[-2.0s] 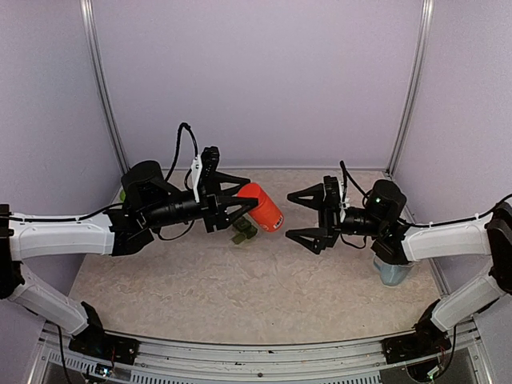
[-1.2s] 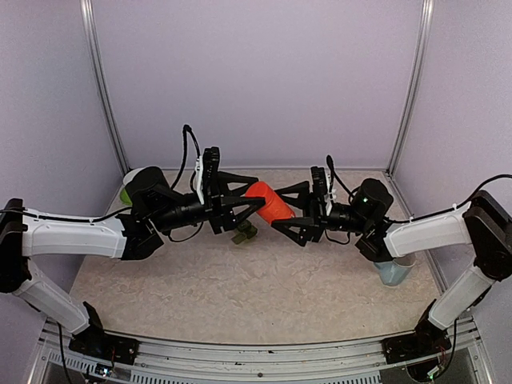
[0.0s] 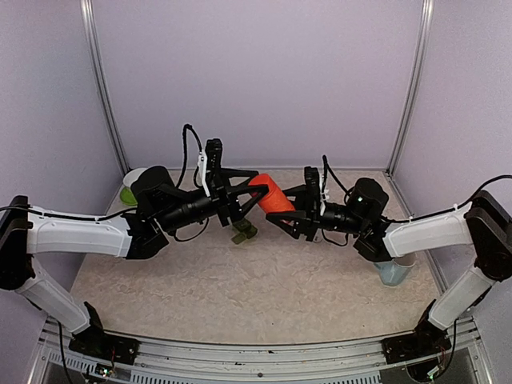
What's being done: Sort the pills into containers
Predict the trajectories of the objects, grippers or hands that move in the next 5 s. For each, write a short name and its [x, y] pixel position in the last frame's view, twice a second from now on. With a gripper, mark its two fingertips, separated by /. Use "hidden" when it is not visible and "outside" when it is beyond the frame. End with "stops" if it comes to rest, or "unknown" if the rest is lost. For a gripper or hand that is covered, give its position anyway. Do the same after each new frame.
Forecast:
red pill bottle: [274, 200] [279, 190] [271, 199] [260, 209] [257, 212] [266, 199] [273, 194] [260, 218] [255, 217] [257, 212] [262, 208]
red bottle cap: [260, 184] [266, 174] [256, 183] [244, 193] [241, 197] [251, 185] [259, 177] [243, 202] [238, 202] [240, 197] [246, 193]
robot's left gripper: [258, 175]/[267, 188] [254, 170]/[271, 181] [240, 170]/[251, 193] [254, 184]/[257, 213] [252, 181]/[258, 211] [249, 181]/[257, 210] [245, 185]/[252, 217] [247, 177]/[256, 207] [257, 183]/[264, 215] [255, 184]/[263, 215] [253, 185]/[262, 215]
robot's right gripper: [268, 214]/[271, 196] [270, 202]/[280, 187] [265, 214]/[271, 198] [250, 232]/[253, 215] [249, 227]/[255, 211] [257, 216]/[264, 201] [271, 200]/[280, 186] [254, 235]/[256, 216] [249, 232]/[254, 215] [253, 226]/[259, 209] [257, 222]/[264, 206]

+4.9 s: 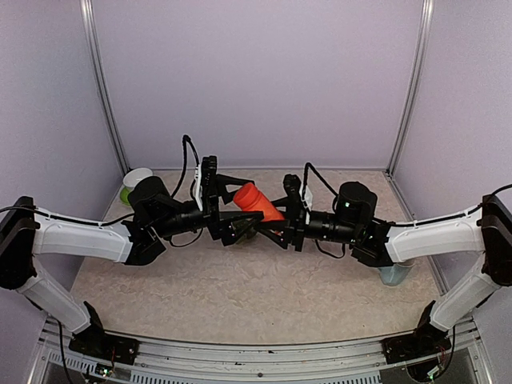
red pill bottle: [261, 208] [264, 207] [264, 211] [264, 214] [267, 211] [271, 208] [272, 210] [274, 212] [276, 214] stops
red bottle cap: [245, 194] [248, 193] [247, 196] [247, 200] [246, 193] [243, 188] [226, 201] [210, 214] [201, 228] [196, 238] hidden
robot's left gripper: [254, 184]/[262, 215] [250, 181]/[260, 211] [244, 179]/[250, 208] [247, 190]/[250, 209] [246, 186]/[251, 199] [238, 178]/[248, 185] [216, 184]/[228, 189] [199, 208]/[213, 211] [191, 226]/[206, 228] [189, 236]/[204, 238] [185, 233]/[208, 236]
robot's right gripper: [256, 224]/[262, 207] [259, 223]/[264, 206] [259, 227]/[263, 209] [259, 231]/[263, 212] [260, 225]/[266, 206] [264, 218]/[274, 202] [265, 223]/[275, 208] [268, 223]/[278, 209] [270, 225]/[279, 211] stops

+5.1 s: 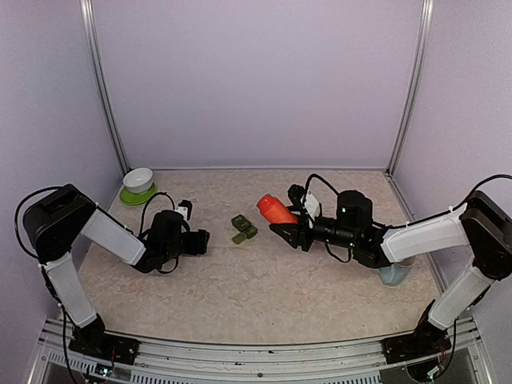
red pill bottle: [278, 214] [278, 216] [280, 218] [280, 218] [281, 219] [282, 219] [283, 221] [284, 223] stops
green pill organizer: [244, 229] [244, 229] [244, 229] [244, 229] [245, 230] [248, 237] [250, 240] [250, 241] [250, 241] [250, 242] [251, 248]
robot's left gripper: [184, 231]/[208, 234] [209, 197]/[233, 206] [229, 204]/[247, 215] [234, 207]/[251, 215] [241, 214]/[255, 219] [247, 224]/[258, 231] [249, 226]/[262, 233] [246, 225]/[258, 232] [249, 226]/[260, 235] [250, 228]/[260, 237] [252, 234]/[262, 245]
robot's right gripper: [272, 225]/[282, 211] [273, 227]/[283, 213] [274, 229]/[284, 216] [275, 230]/[284, 217] [275, 229]/[285, 216] [276, 229]/[286, 216] [277, 233]/[287, 220] [279, 235]/[288, 222] stops

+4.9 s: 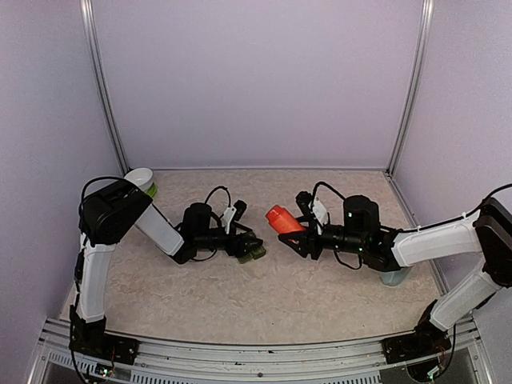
red pill bottle: [286, 224] [292, 228] [295, 231] [296, 231] [296, 231] [297, 231] [296, 243] [294, 253] [290, 255] [286, 257] [282, 258]
robot's right gripper: [281, 236]/[290, 223] [288, 241]/[297, 228] [289, 243]/[299, 230] [289, 243]/[299, 231] [290, 243]/[299, 231] [291, 243]/[300, 231] [291, 253]/[300, 241] [288, 269]/[298, 258] [286, 268]/[295, 257] [281, 269]/[291, 259] [277, 269]/[287, 259]

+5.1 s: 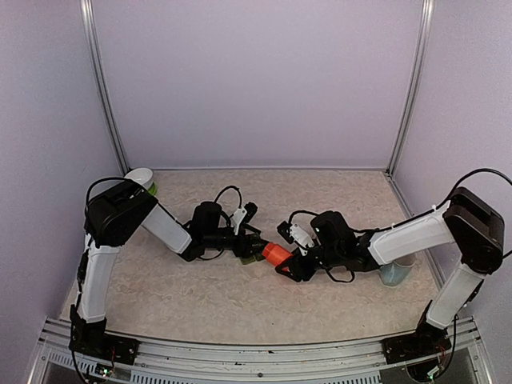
robot's right gripper: [277, 269]/[287, 259] [277, 271]/[287, 261] [276, 269]/[286, 259] [275, 266]/[286, 257] [274, 266]/[285, 256] [275, 264]/[286, 254] [277, 263]/[289, 253] [277, 263]/[288, 252] [278, 261]/[288, 250] [280, 260]/[289, 247] [280, 259]/[289, 245]

